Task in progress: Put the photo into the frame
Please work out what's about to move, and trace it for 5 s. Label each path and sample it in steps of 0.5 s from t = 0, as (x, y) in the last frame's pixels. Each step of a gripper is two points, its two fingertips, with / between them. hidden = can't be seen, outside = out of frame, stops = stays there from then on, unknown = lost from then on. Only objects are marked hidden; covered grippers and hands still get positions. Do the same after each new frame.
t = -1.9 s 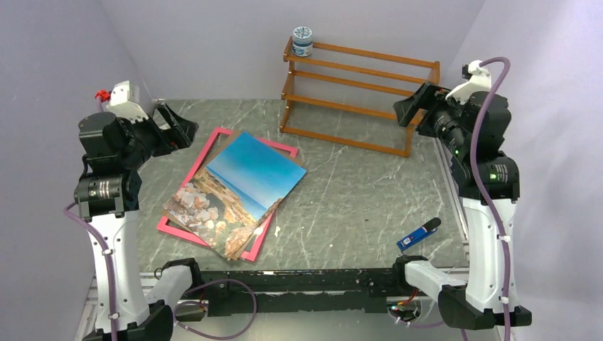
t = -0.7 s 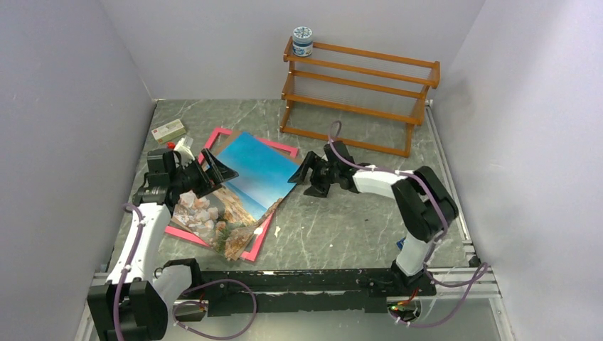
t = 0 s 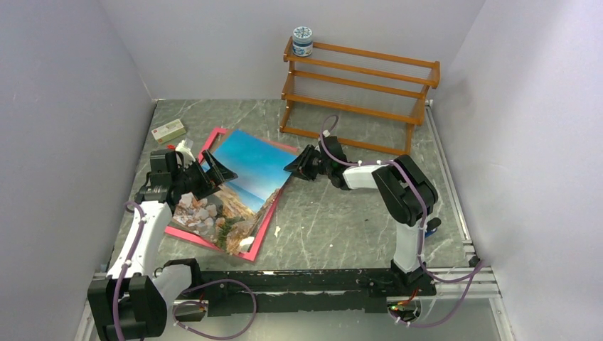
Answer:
pink picture frame: (232, 189) (230, 188) (229, 188) (229, 188) (229, 188) (233, 190) (252, 191) (270, 188) (291, 184) (306, 181) (320, 178)
beach photo: (234, 189) (230, 185) (228, 182) (228, 182) (228, 182) (232, 184) (244, 183) (237, 181) (225, 179) (229, 177) (234, 175)
brown backing board: (232, 189) (229, 186) (227, 183) (227, 183) (227, 183) (231, 185) (244, 185) (239, 183) (230, 181) (234, 178) (240, 176)
clear plastic sheet: (234, 189) (231, 186) (229, 184) (229, 184) (229, 184) (233, 185) (246, 184) (239, 181) (228, 179) (231, 177) (237, 175)
robot's left gripper: (219, 188)/(236, 175) (220, 191)/(236, 178) (216, 187)/(234, 174) (212, 190)/(232, 177) (211, 194)/(230, 180) (211, 195)/(230, 181) (215, 195)/(234, 181) (207, 190)/(226, 175) stops
robot's right gripper: (284, 169)/(287, 172) (274, 153)/(276, 154) (278, 143)/(290, 151) (281, 172)/(296, 177) (279, 178)/(291, 180) (284, 177)/(287, 177) (302, 165)/(307, 165) (317, 148)/(322, 147) (333, 148)/(338, 147) (355, 142)/(361, 142) (360, 135)/(366, 135)

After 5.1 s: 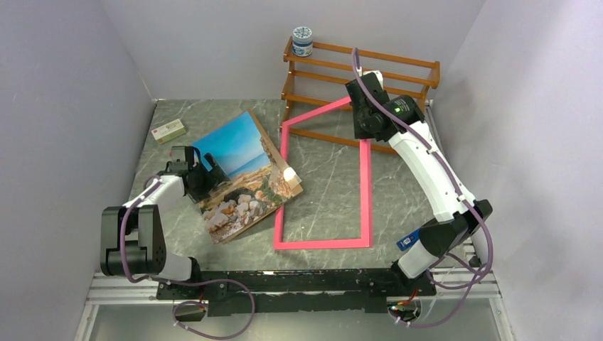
pink picture frame: (324, 177) (329, 204) (329, 204) (329, 204) (329, 204) (329, 204) (330, 200) (332, 195) (331, 190) (329, 182) (327, 177)
robot's left gripper: (210, 195)/(228, 179) (235, 178)/(253, 168) (250, 187)/(269, 178) (255, 185)/(275, 178) (263, 190)/(283, 184) (301, 208)/(322, 206) (342, 214)/(360, 214) (370, 221)/(382, 220) (383, 229)/(386, 229) (380, 221)/(383, 220) (381, 211)/(383, 210)
robot's right gripper: (363, 132)/(369, 132) (360, 133)/(361, 133) (366, 168)/(381, 170) (375, 200)/(392, 208) (371, 208)/(382, 213) (373, 210)/(380, 212) (377, 196)/(384, 198) (378, 196)/(385, 198) (377, 190)/(384, 193) (369, 172)/(389, 183) (360, 162)/(372, 170)

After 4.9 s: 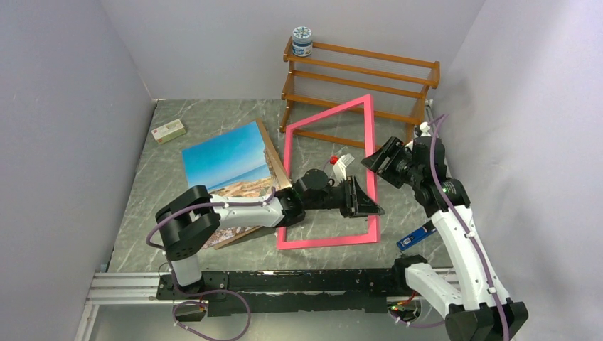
pink picture frame: (327, 177) (328, 177) (326, 174) (341, 176) (353, 176) (346, 173) (311, 187) (300, 197) (294, 200) stops
beach photo: (232, 181) (233, 186) (224, 192) stops
clear plastic sheet: (236, 181) (236, 186) (229, 192) stops
robot's left gripper: (381, 212)/(384, 211) (379, 207)/(380, 205) (374, 201)/(377, 199) (353, 199)/(367, 201) (313, 192)/(334, 193) (256, 163)/(279, 154) (199, 135)/(228, 121) (177, 136)/(207, 122) (177, 142)/(208, 128) (191, 157)/(220, 145) (215, 199)/(241, 190)
robot's right gripper: (363, 161)/(378, 171) (349, 158)/(354, 163) (346, 151)/(348, 155) (355, 149)/(358, 152) (368, 149)/(374, 152) (336, 150)/(342, 152) (263, 185)/(270, 185) (248, 202)/(254, 202) (234, 200)/(250, 202) (289, 164)/(303, 170) (358, 167)/(367, 176)

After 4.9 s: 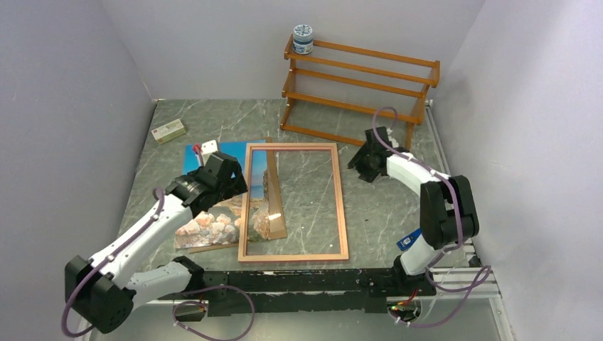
pink picture frame: (292, 201) (292, 201) (292, 201) (292, 201) (295, 194) (311, 195) (330, 197) (342, 199) stops
robot's left gripper: (213, 193)/(240, 184) (220, 204)/(244, 195) (229, 204)/(252, 196) (233, 203)/(254, 197) (248, 197)/(249, 197) (262, 188)/(262, 188) (287, 195)/(288, 195) (294, 195)/(297, 195) (276, 184)/(297, 180) (220, 191)/(242, 179) (209, 201)/(230, 187)
robot's right gripper: (349, 167)/(359, 176) (364, 156)/(370, 163) (371, 144)/(374, 149) (377, 140)/(379, 144) (375, 149)/(378, 155) (375, 159)/(379, 166) (376, 165)/(381, 172) (375, 168)/(381, 176) (349, 175)/(357, 182) (291, 200)/(302, 203) (273, 212)/(285, 213)

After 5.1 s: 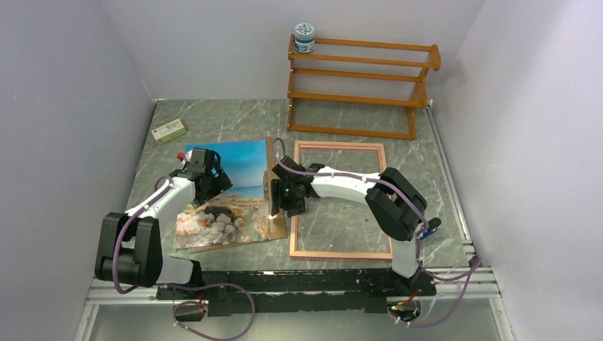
robot's left gripper: (205, 201)/(226, 187) (193, 205)/(215, 192) (189, 201)/(210, 187) (196, 194)/(216, 179) (215, 203)/(232, 189) (196, 193)/(217, 179) (177, 182)/(197, 167) (176, 163)/(188, 150) (178, 162)/(185, 151) (184, 158)/(188, 149) (189, 156)/(190, 152)
robot's right gripper: (273, 215)/(288, 215) (271, 219)/(288, 217) (279, 221)/(283, 220) (281, 223)/(284, 222) (277, 231)/(284, 230) (272, 218)/(281, 218) (264, 207)/(272, 208) (261, 200)/(269, 199) (255, 197)/(264, 197) stops

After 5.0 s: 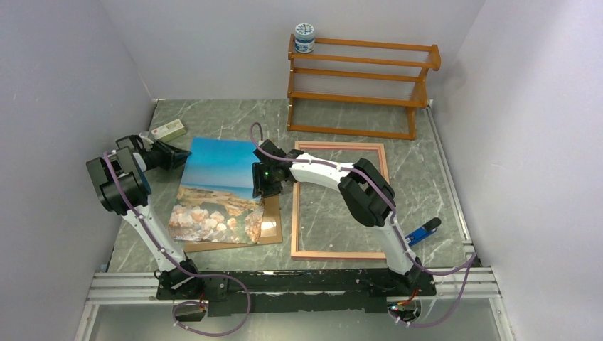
beach photo: (220, 190) (220, 188) (220, 187) (217, 184) (215, 175) (226, 175) (237, 177) stops
clear plastic sheet: (224, 190) (223, 187) (222, 187) (220, 182) (215, 171) (209, 161) (203, 150) (199, 141) (203, 130) (213, 110) (217, 98)
robot's left gripper: (189, 156)/(190, 152) (189, 143)/(188, 138) (190, 137)/(190, 136) (189, 134)/(189, 134) (172, 105)/(172, 105) (160, 99)/(160, 99) (124, 72)/(124, 72) (110, 65)/(110, 65) (132, 59)/(132, 59) (156, 45)/(156, 45) (157, 31)/(157, 31)
robot's right gripper: (255, 197)/(264, 196) (255, 197)/(264, 196) (256, 196)/(264, 196) (259, 195)/(270, 195) (265, 182)/(278, 182) (270, 183)/(283, 184) (266, 166)/(279, 168) (265, 151)/(278, 153) (268, 149)/(290, 152) (286, 119)/(304, 121) (289, 109)/(302, 107)

